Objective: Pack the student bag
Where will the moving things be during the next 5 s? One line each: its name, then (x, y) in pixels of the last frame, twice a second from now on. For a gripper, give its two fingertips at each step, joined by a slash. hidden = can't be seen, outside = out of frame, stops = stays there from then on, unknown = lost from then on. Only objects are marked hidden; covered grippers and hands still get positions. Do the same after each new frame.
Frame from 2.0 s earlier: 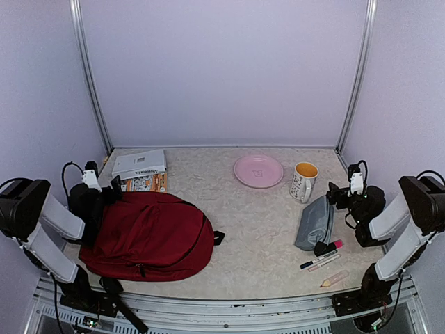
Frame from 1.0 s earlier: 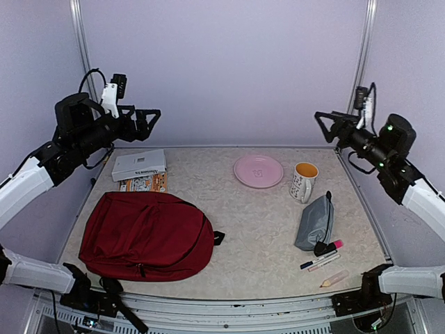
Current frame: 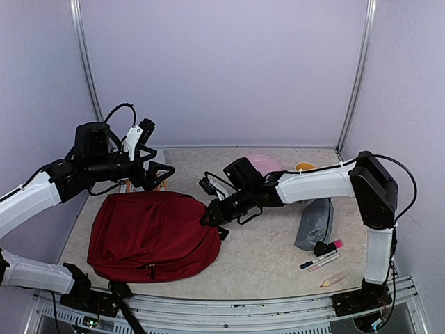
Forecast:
red backpack: (154, 236) (184, 215) (197, 207) (203, 206) (208, 209) (206, 213) (204, 215) stops
robot's left gripper: (157, 154)/(174, 170) (174, 196)/(185, 223) (163, 207)/(177, 235) (180, 220)/(186, 234) (187, 215)/(188, 216) (192, 214)/(193, 215) (193, 215)/(194, 216) (194, 216)/(195, 217) (193, 215)/(194, 215) (195, 211)/(195, 211) (191, 209)/(191, 210)
robot's right gripper: (202, 222)/(202, 222) (211, 174)/(211, 174) (210, 158)/(210, 158) (220, 161)/(220, 161) (244, 142)/(257, 138) (216, 203)/(220, 199) (220, 224)/(225, 222) (213, 221)/(218, 219) (219, 214)/(219, 214) (241, 204)/(241, 204) (260, 198)/(260, 198)

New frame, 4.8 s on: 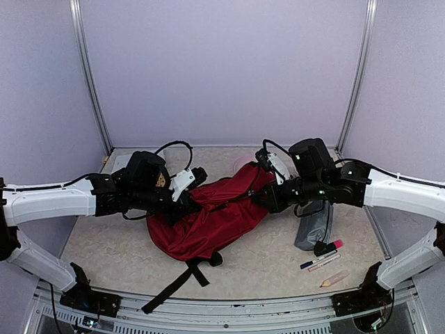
red backpack: (207, 214) (196, 222) (187, 228) (184, 230) (184, 231) (185, 231) (189, 238) (193, 246) (184, 236) (177, 229) (176, 233)
robot's left gripper: (199, 206)/(199, 207) (174, 207)/(175, 209) (197, 198)/(203, 224) (208, 217)/(215, 233) (218, 216)/(225, 230) (218, 222)/(220, 225) (218, 223)/(218, 224) (214, 226)/(214, 227) (193, 194)/(194, 194) (185, 177)/(185, 177) (171, 210)/(179, 234)
robot's right gripper: (254, 198)/(254, 198) (243, 216)/(243, 216) (226, 232)/(226, 232) (224, 234)/(224, 234) (229, 237)/(229, 237) (232, 236)/(232, 236) (257, 211)/(257, 211) (256, 202)/(256, 202) (238, 224)/(238, 224) (203, 231)/(203, 231) (210, 256)/(210, 256)

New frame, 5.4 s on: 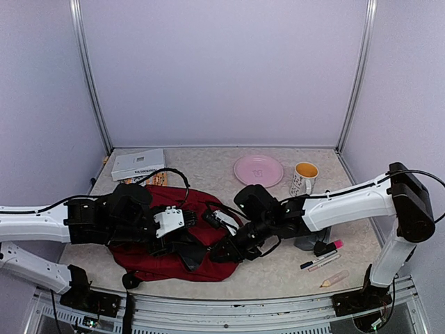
red backpack: (177, 235) (177, 235) (179, 236) (189, 240) (195, 210) (196, 207) (193, 235) (191, 235) (192, 232) (191, 232) (195, 234)
robot's left gripper: (181, 220)/(186, 245) (185, 232)/(185, 233) (183, 246)/(183, 248) (184, 241)/(184, 242) (176, 171)/(176, 173) (168, 172)/(173, 186) (184, 205)/(185, 241) (195, 204)/(202, 227) (189, 216)/(189, 217) (175, 211)/(176, 212) (188, 192)/(188, 194)
robot's right gripper: (211, 259)/(211, 259) (217, 265)/(217, 265) (236, 241)/(236, 241) (260, 222)/(260, 222) (258, 197)/(258, 197) (233, 225)/(233, 225) (224, 245)/(224, 245) (229, 252)/(229, 252) (246, 240)/(246, 240) (251, 213)/(251, 213) (237, 197)/(237, 197)

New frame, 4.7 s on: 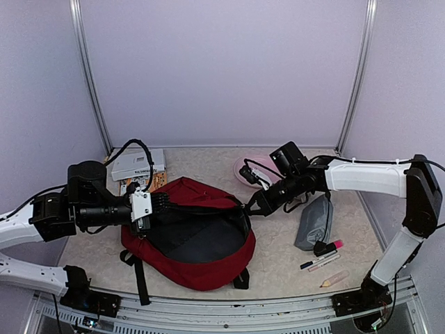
red backpack: (189, 233) (201, 235) (188, 219) (185, 234) (184, 238) (185, 239) (187, 240) (189, 242) (189, 247) (192, 246) (203, 236)
robot's left gripper: (176, 205)/(176, 207) (189, 194)/(189, 195) (172, 142)/(172, 144) (161, 189)/(165, 226) (193, 219)/(192, 244) (193, 232)/(192, 253) (192, 239)/(192, 240) (186, 228)/(186, 230) (202, 202)/(202, 203) (212, 192)/(213, 193) (212, 199)/(213, 200)
robot's right gripper: (246, 212)/(246, 212) (235, 192)/(235, 192) (236, 198)/(236, 198) (226, 244)/(226, 244) (225, 246)/(225, 246) (226, 246)/(226, 246) (250, 234)/(250, 234) (246, 212)/(246, 212) (256, 201)/(266, 198) (229, 242)/(250, 239) (252, 217)/(263, 216)

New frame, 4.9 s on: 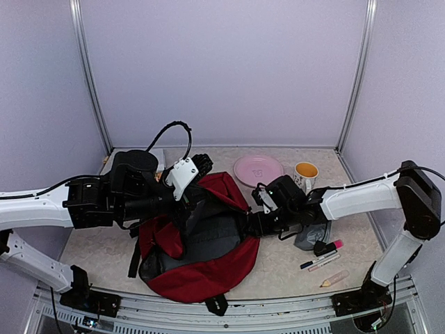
red backpack: (199, 241) (214, 224) (216, 229) (209, 222) (204, 219) stops
white book: (140, 164) (140, 164) (140, 164) (140, 164) (140, 164) (140, 164) (140, 164) (144, 163) (151, 165) (156, 137) (175, 110)
robot's left gripper: (208, 192)/(209, 193) (210, 157)/(211, 158) (179, 167)/(190, 169) (158, 156)/(173, 153) (162, 156)/(176, 155) (146, 156)/(163, 152) (103, 173)/(118, 160) (117, 171)/(126, 163) (129, 166)/(130, 165) (132, 129)/(133, 129) (127, 96)/(128, 96)
robot's right gripper: (246, 230)/(257, 230) (253, 201)/(265, 197) (257, 223)/(268, 221) (247, 207)/(258, 204) (191, 192)/(198, 189) (188, 201)/(195, 198) (191, 181)/(196, 176) (195, 194)/(201, 189) (199, 200)/(205, 195) (205, 185)/(211, 180) (221, 157)/(231, 149)

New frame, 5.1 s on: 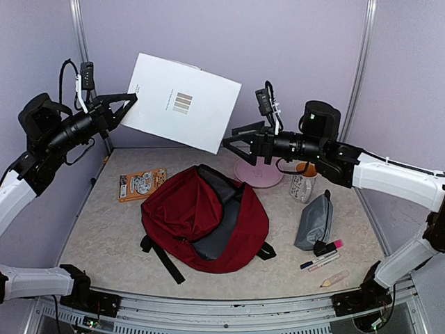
red backpack: (205, 220) (205, 220) (205, 220) (205, 220) (205, 221) (205, 220) (204, 217) (209, 214) (218, 214) stops
white book: (181, 103) (201, 113) (255, 131) (271, 183) (260, 201) (256, 207) (252, 211) (243, 214) (225, 197) (217, 207) (218, 208)
robot's left gripper: (134, 96)/(135, 96) (150, 103)/(151, 103) (169, 123)/(186, 130) (201, 177)/(221, 187) (188, 173)/(210, 184) (198, 193)/(208, 198) (215, 152)/(216, 152) (231, 147)/(232, 147) (239, 143)/(240, 144) (219, 140)/(220, 140) (220, 146)/(220, 146)
robot's right gripper: (224, 143)/(233, 133) (233, 127)/(233, 124) (275, 139)/(275, 138) (290, 185)/(291, 185) (280, 200)/(280, 200) (276, 206)/(276, 206) (272, 208)/(272, 208) (261, 211)/(261, 211) (226, 188)/(229, 194) (230, 209)/(248, 216) (235, 161)/(252, 150)

